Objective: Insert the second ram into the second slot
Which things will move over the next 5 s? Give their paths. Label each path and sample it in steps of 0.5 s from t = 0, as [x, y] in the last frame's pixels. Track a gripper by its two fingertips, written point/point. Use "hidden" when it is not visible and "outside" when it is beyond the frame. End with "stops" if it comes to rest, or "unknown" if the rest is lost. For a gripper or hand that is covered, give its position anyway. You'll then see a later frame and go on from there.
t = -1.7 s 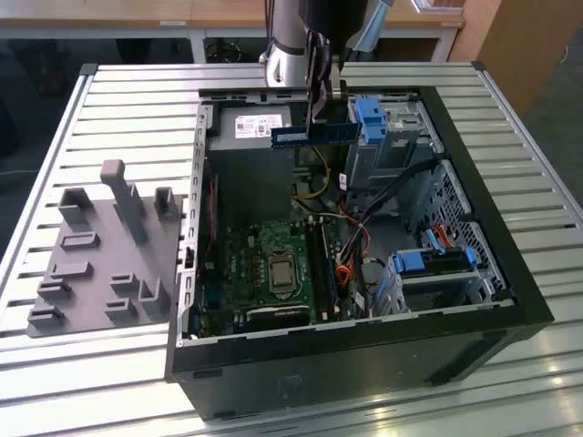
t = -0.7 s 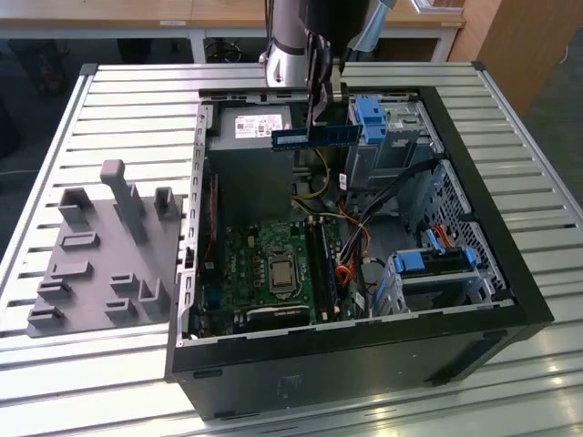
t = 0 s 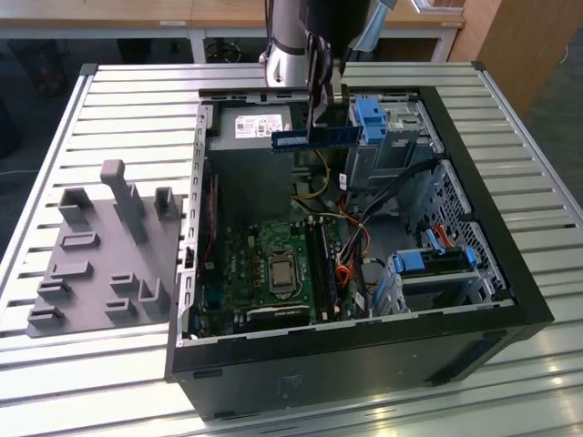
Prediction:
blue RAM stick: [317, 138] [318, 141] [318, 143] [319, 145] [319, 147] [319, 149] [320, 151] [320, 154] [321, 156] [322, 159] [322, 163]
black robot gripper: [318, 142]/[318, 138] [318, 144]/[318, 141] [319, 146]/[319, 143] [319, 148]/[319, 145] [319, 151]/[319, 147] [320, 153]/[320, 149] [320, 155]/[320, 151] [320, 157]/[320, 154] [321, 160]/[321, 156] [322, 163]/[322, 159] [322, 166]/[322, 162]

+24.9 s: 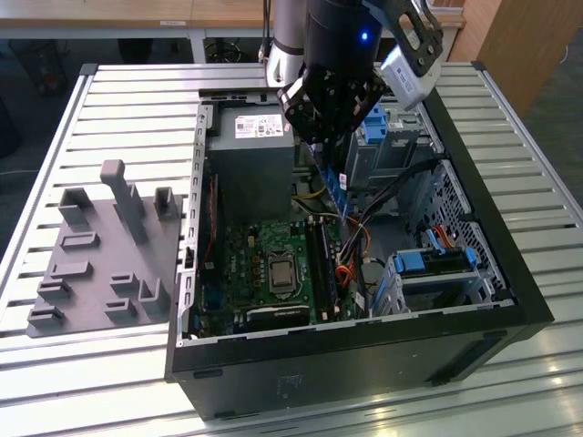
blue RAM stick: [325, 168] [325, 168] [325, 168] [325, 169] [325, 169] [325, 170] [325, 173] [325, 175] [325, 178] [324, 180] [324, 183]
black robot gripper: [321, 165]/[327, 163] [321, 165]/[327, 163] [321, 165]/[327, 164] [321, 165]/[328, 164] [321, 166]/[328, 165] [322, 167]/[328, 166] [322, 169]/[328, 168] [322, 172]/[328, 171] [321, 174]/[328, 173] [321, 177]/[327, 176] [321, 179]/[327, 178]

